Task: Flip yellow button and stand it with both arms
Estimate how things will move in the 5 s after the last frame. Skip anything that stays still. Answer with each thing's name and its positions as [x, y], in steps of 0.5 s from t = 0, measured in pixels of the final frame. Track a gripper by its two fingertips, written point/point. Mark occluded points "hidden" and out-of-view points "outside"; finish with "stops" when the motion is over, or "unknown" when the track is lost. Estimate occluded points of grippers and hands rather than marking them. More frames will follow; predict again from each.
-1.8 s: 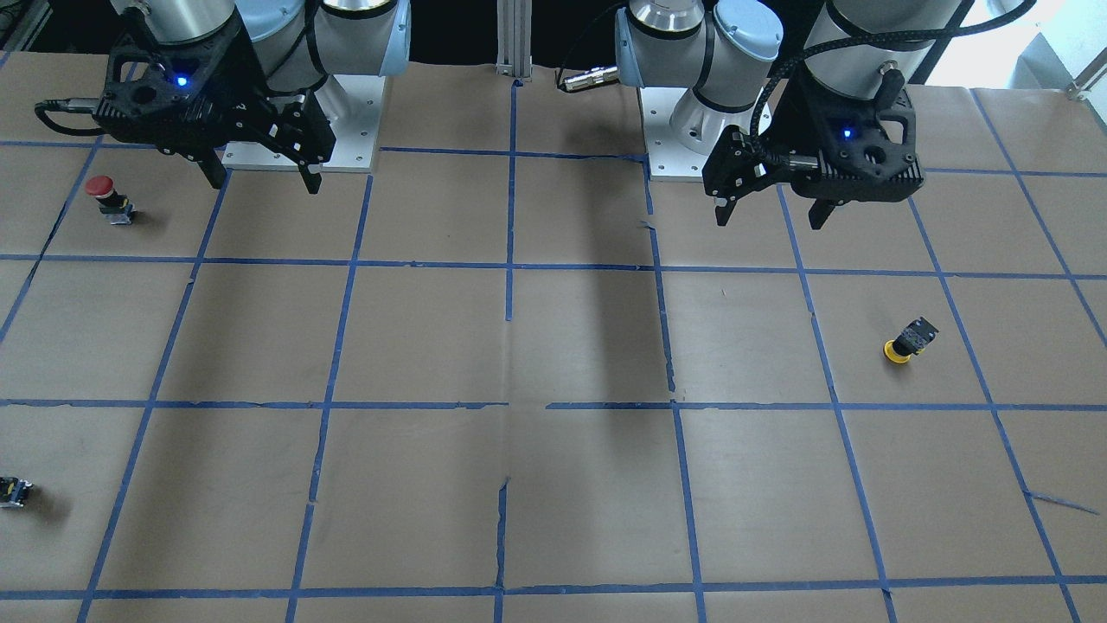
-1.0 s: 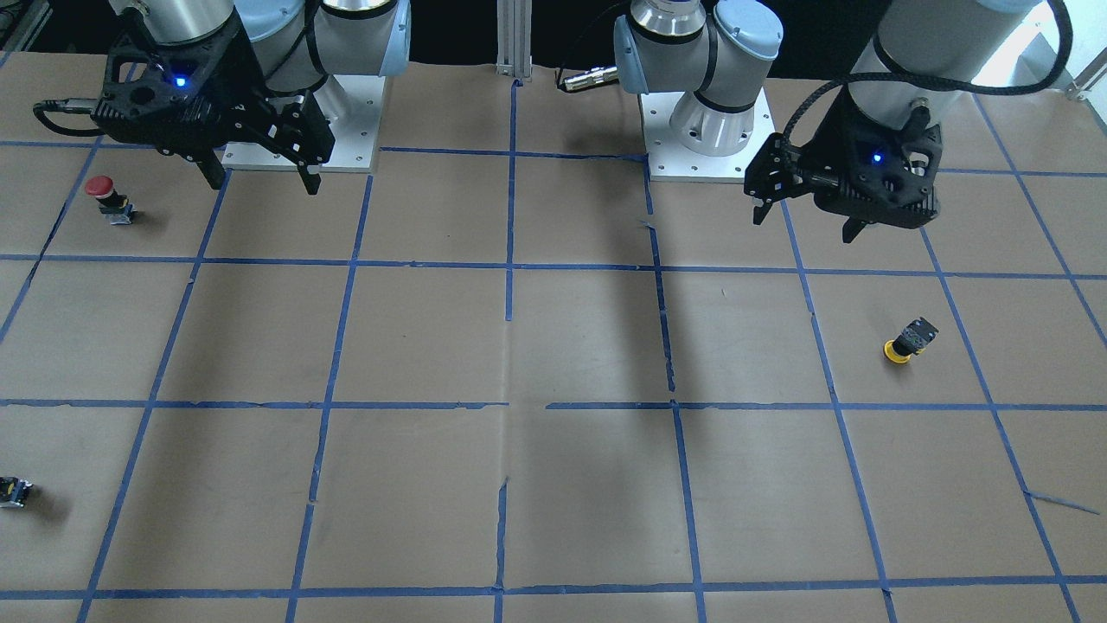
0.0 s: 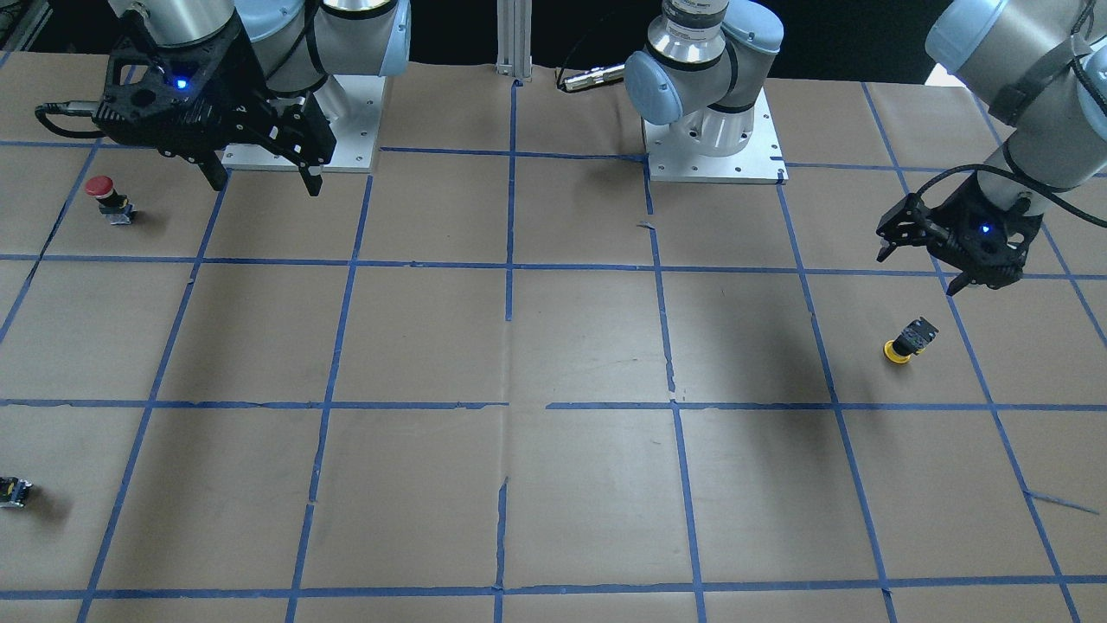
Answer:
yellow push button: [910, 341] [910, 341] [910, 341] [910, 341] [872, 332] [780, 310] [688, 289] [568, 210] [528, 173] [505, 146] [489, 127]
robot's left gripper: [946, 289]/[882, 259] [967, 335]/[912, 298] [949, 348]/[898, 311] [938, 352]/[894, 318] [924, 345]/[902, 329] [866, 334]/[845, 315] [714, 297]/[697, 273] [583, 221]/[573, 188] [514, 159]/[510, 121] [506, 144]/[504, 109] [504, 142]/[501, 108]
robot's right gripper: [313, 187]/[226, 183] [313, 188]/[227, 184] [313, 188]/[227, 184] [313, 187]/[227, 184] [313, 187]/[227, 183] [313, 188]/[227, 184] [314, 188]/[228, 185] [314, 189]/[228, 185] [311, 189]/[225, 184] [310, 188]/[229, 186] [307, 137]/[274, 148]

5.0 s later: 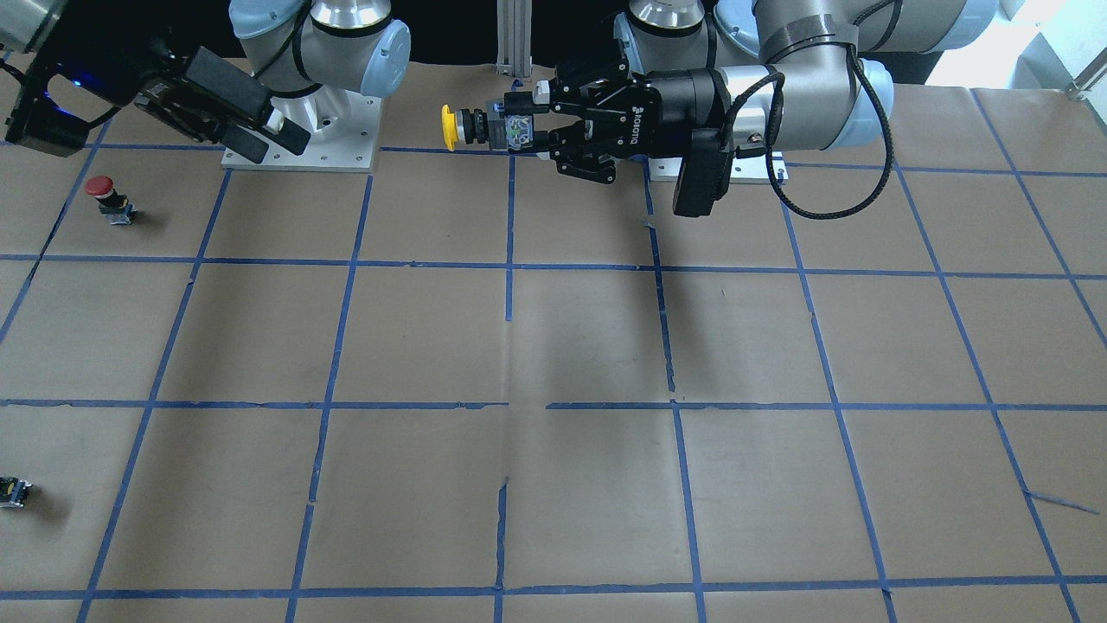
yellow push button: [490, 128] [477, 114] [474, 111] [475, 109] [476, 106] [475, 104] [475, 102] [474, 101] [474, 100] [474, 99] [436, 109]
robot's left gripper: [504, 142]/[501, 109] [494, 129]/[490, 94] [492, 126]/[488, 90] [492, 126]/[488, 90] [492, 121]/[488, 84] [492, 121]/[488, 83] [492, 119]/[488, 82] [491, 118]/[488, 80] [491, 116]/[488, 78] [492, 119]/[488, 79] [508, 144]/[499, 63]
robot's right gripper: [306, 142]/[269, 151] [345, 105]/[347, 122] [396, 89]/[396, 109] [414, 90]/[408, 101] [431, 92]/[421, 96] [431, 92]/[421, 97] [432, 92]/[422, 98] [443, 87]/[431, 95] [450, 92]/[443, 97] stops

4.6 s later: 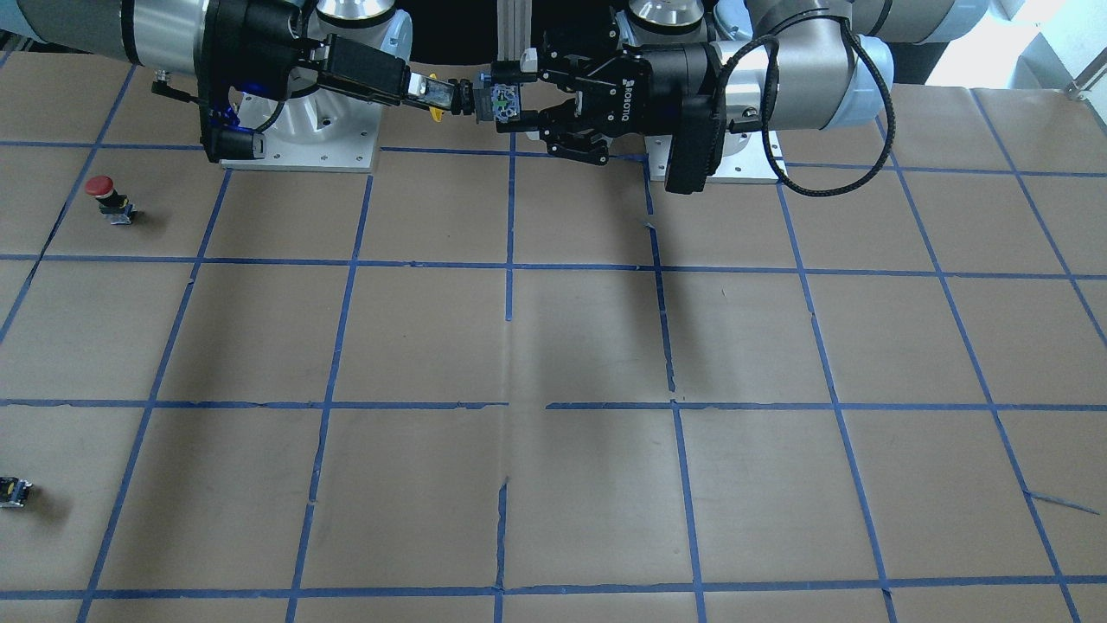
yellow push button: [474, 99] [431, 111] [388, 123] [346, 135] [266, 171] [184, 208] [112, 246] [73, 274] [74, 285] [76, 295] [76, 302]
robot's left gripper: [492, 120]/[488, 79] [511, 147]/[501, 63] [559, 200]/[522, 134] [649, 271]/[588, 233] [764, 280]/[682, 266] [793, 271]/[706, 263] [788, 268]/[698, 259] [789, 269]/[699, 260] [781, 268]/[692, 261] stops
robot's right gripper: [452, 93]/[445, 97] [450, 93]/[444, 97] [404, 102]/[390, 108] [341, 123]/[315, 134] [295, 174]/[266, 191] [199, 199]/[177, 221] [104, 235]/[91, 257] [64, 267]/[59, 286] [60, 275]/[57, 291] [74, 282]/[69, 297] [65, 286]/[59, 302]

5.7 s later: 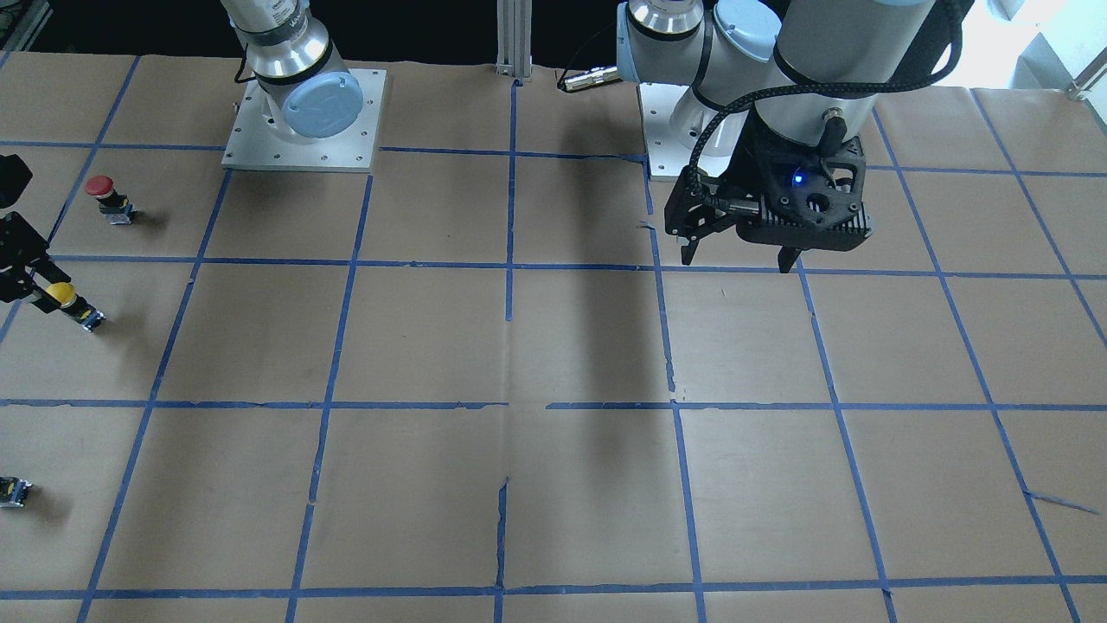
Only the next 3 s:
robot's right gripper: [66, 286]/[57, 308] [14, 266]/outside outside outside [89, 198]/[8, 267] [247, 198]/[160, 250] [307, 204]/[210, 223]

